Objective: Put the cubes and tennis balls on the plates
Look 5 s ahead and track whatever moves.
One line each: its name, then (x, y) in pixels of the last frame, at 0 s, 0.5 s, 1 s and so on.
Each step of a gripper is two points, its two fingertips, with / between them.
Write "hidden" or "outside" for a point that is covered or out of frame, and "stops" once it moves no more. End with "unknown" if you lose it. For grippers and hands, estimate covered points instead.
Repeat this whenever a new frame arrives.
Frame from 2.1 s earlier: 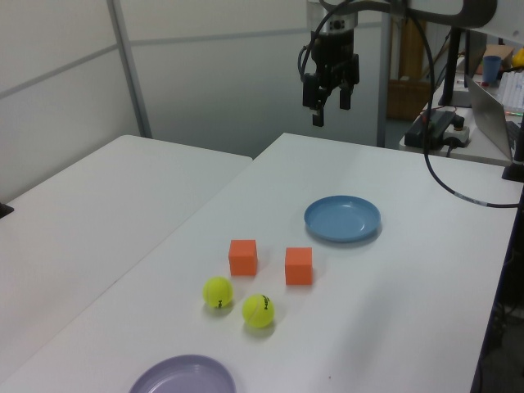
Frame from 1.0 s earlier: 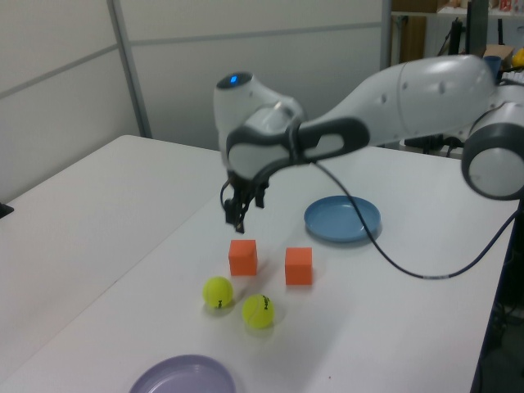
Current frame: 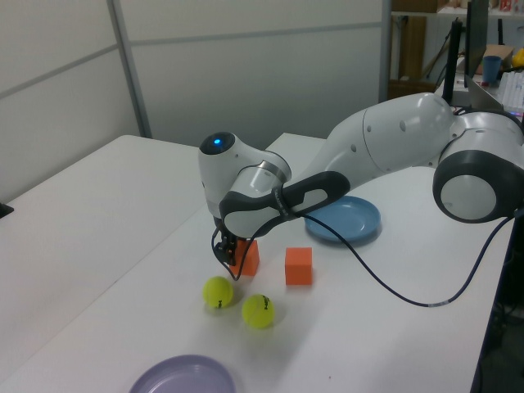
orange cube: (244, 257) (261, 235) (315, 199) (326, 210) (323, 208) stops
orange cube: (299, 266) (299, 266) (299, 266) (299, 266) (299, 266) (299, 266) (299, 266) (297, 262) (299, 233) (345, 193) (362, 203)
gripper: (243, 244)/(233, 263) (258, 218)/(247, 235) (321, 184)/(308, 198) (332, 175)/(315, 198) (330, 169)/(312, 193) (313, 214)/(301, 243) (305, 240)/(297, 271) (305, 252)/(299, 279) (296, 221)/(288, 243) (360, 182)/(350, 201) (375, 183)/(363, 204)

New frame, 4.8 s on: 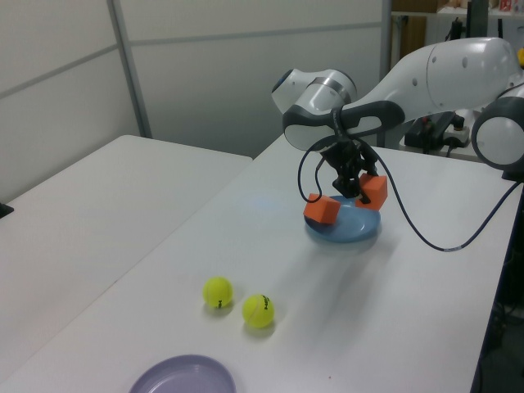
orange cube: (372, 192) (350, 217) (355, 219) (355, 219) (355, 219) (355, 219) (355, 219) hidden hidden (355, 219) (355, 219)
yellow tennis ball: (218, 292) (218, 292) (218, 292) (218, 292) (219, 290) (219, 294) (209, 294) (186, 335) (180, 370) (204, 372) (208, 373)
gripper: (380, 183)/(369, 202) (368, 174)/(350, 198) (326, 171)/(306, 192) (247, 216)/(227, 240) (231, 257)/(214, 286) (227, 277)/(213, 309) (221, 283)/(211, 307) (174, 318)/(162, 347) (181, 346)/(166, 387) (191, 286)/(171, 326) (243, 183)/(222, 211)

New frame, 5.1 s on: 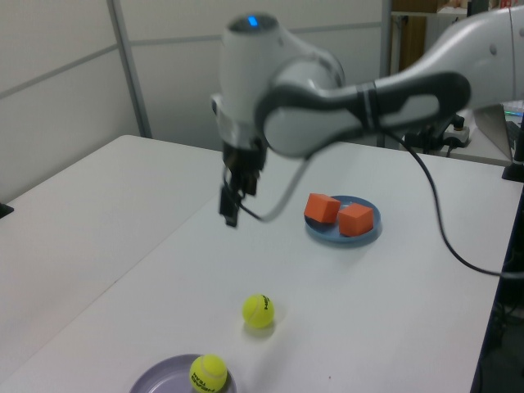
yellow tennis ball: (258, 311) (258, 311) (258, 311) (257, 311) (246, 310) (202, 305) (174, 366) (169, 387) (177, 391) (185, 391) (185, 391)
gripper: (249, 194)/(230, 222) (299, 243)/(292, 277) (277, 279)/(269, 312) (261, 282)/(255, 315) (253, 301)/(249, 326) (201, 284)/(195, 311) (176, 349)/(169, 384) (164, 326)/(152, 369) (203, 236)/(188, 272) (286, 154)/(267, 178) (313, 133)/(290, 153)

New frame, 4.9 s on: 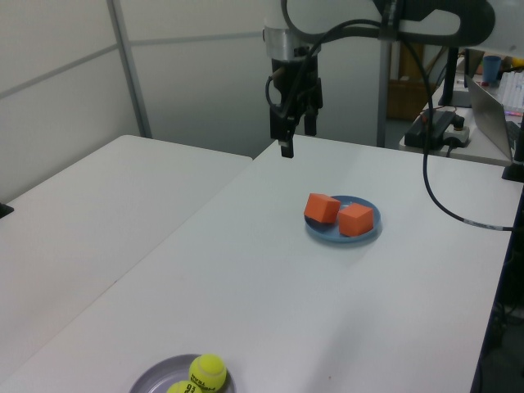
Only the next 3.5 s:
gripper: (310, 136)/(288, 157) (314, 130)/(292, 150) (324, 116)/(300, 136) (341, 109)/(316, 128) (347, 108)/(321, 127) (354, 112)/(328, 129) stops

